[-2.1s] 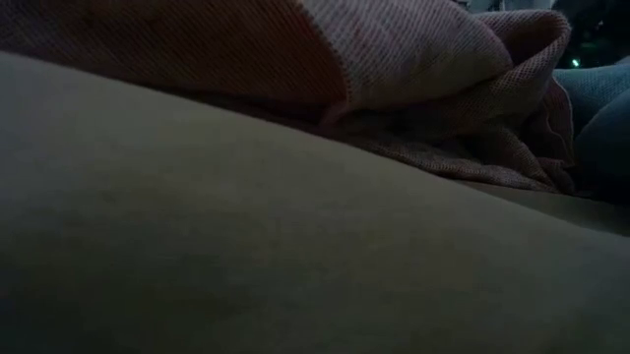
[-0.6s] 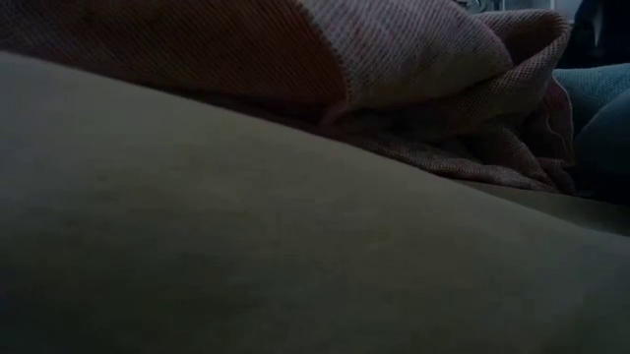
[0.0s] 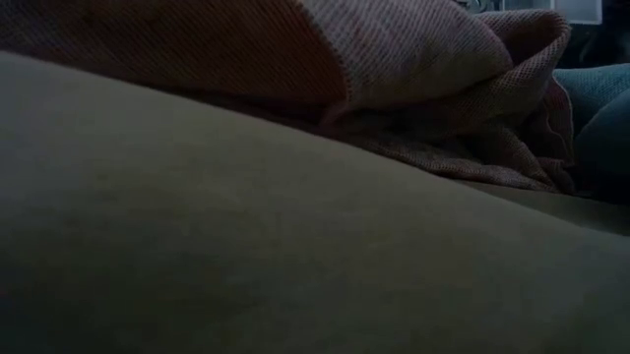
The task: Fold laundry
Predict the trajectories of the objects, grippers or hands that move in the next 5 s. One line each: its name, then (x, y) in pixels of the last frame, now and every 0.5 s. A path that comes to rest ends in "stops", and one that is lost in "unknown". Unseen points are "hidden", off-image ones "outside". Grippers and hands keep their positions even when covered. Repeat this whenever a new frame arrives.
pink knit garment: (312, 61) (313, 62) (313, 62) (313, 62) (306, 70) (305, 72) (297, 68) (289, 67) (282, 67) stops
blue denim garment: (593, 128) (595, 128) (596, 128) (596, 128) (587, 129) (586, 127) (578, 108) (570, 97) (563, 88) (563, 93) (565, 106)

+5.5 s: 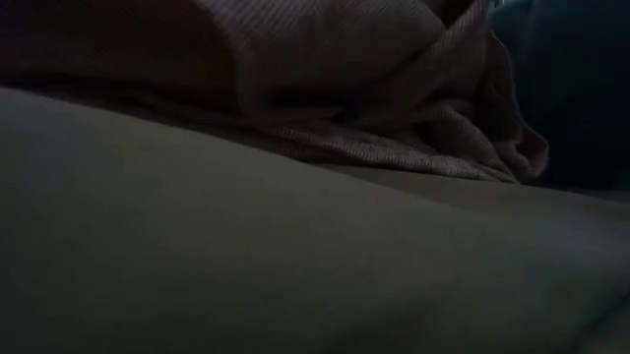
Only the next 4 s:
blue denim garment: (564, 90) (565, 99) (565, 117) (565, 139) (562, 156) (563, 171) (565, 179) (567, 185) (574, 192)

